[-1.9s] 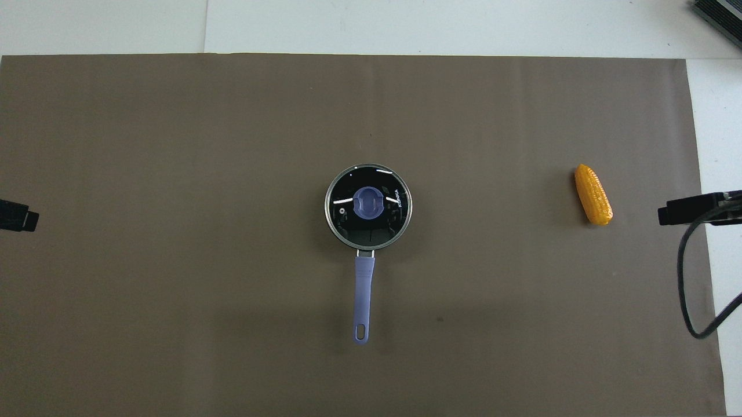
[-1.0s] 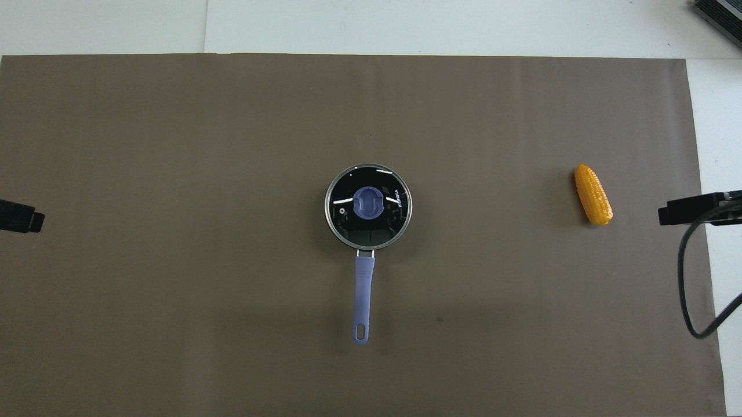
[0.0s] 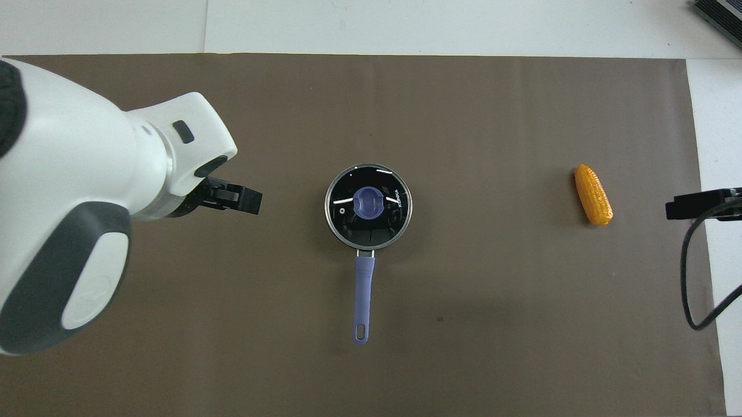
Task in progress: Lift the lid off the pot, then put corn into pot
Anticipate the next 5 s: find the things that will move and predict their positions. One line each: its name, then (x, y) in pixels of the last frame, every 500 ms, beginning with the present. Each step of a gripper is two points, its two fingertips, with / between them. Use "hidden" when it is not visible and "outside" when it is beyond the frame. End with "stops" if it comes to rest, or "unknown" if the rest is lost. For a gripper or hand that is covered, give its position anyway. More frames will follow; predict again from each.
glass lid with blue knob: (368, 206) (368, 206) (368, 206) (368, 206) (368, 206) (368, 206) (368, 205) (368, 201) (330, 199) (261, 200) (192, 202)
yellow corn cob: (592, 195) (592, 195) (592, 195) (592, 195) (592, 195) (592, 195) (593, 193) (607, 182) (625, 177) (569, 182) (486, 180)
robot's left gripper: (246, 203)/(185, 190) (339, 198)/(286, 193) (381, 206)/(333, 206) (389, 203)/(342, 205) (390, 201)/(344, 205) (388, 202)/(346, 206) (381, 202)/(353, 204) (382, 198)/(353, 199) (354, 196)/(323, 197) (262, 198)/(230, 193) (202, 202)/(173, 196)
robot's right gripper: outside/(674, 211) outside/(679, 205) (691, 182)/(635, 181) (643, 169)/(597, 173) (619, 194)/(579, 203) (618, 194)/(580, 205) (602, 195)/(581, 202) (611, 186)/(594, 189) (639, 181)/(620, 180) (585, 185)/(565, 181) (484, 188)/(466, 178)

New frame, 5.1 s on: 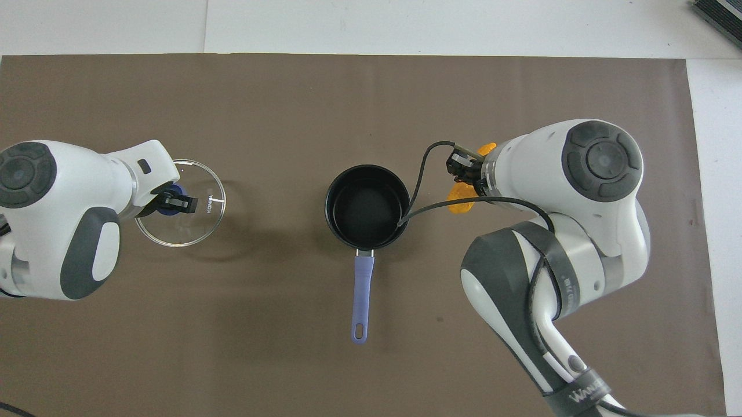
glass lid with blue knob: (180, 203) (147, 208) (155, 209) (157, 210) stops
yellow corn cob: (473, 178) (409, 184) (376, 198) (370, 205) (370, 209) stops
robot's left gripper: (190, 203)/(161, 196) (154, 208)/(128, 201) (161, 208)/(136, 202) (163, 210)/(138, 203) (169, 210)/(129, 198) (138, 197)/(85, 184) (85, 200)/(13, 187) (61, 197)/outside (43, 195)/outside (41, 200)/outside (41, 201)/outside
robot's right gripper: (478, 187)/(460, 176) (415, 189)/(400, 174) (379, 204)/(366, 190) (372, 208)/(357, 198) (381, 213)/(363, 208) (378, 213)/(360, 210) (373, 209)/(355, 207) (384, 210)/(343, 204) (413, 180)/(368, 169) (526, 165)/(474, 154) (612, 205)/(556, 206)

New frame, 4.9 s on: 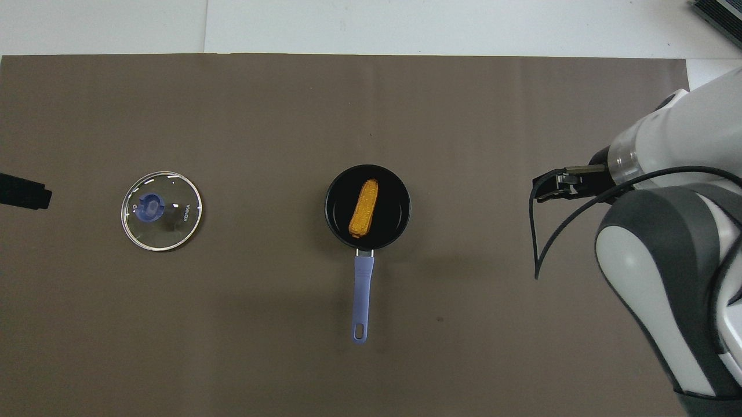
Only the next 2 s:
robot's right gripper: (596, 194)/(541, 194) (661, 209)/(605, 209) (702, 200)/(639, 199) outside/(678, 215) outside/(677, 215)

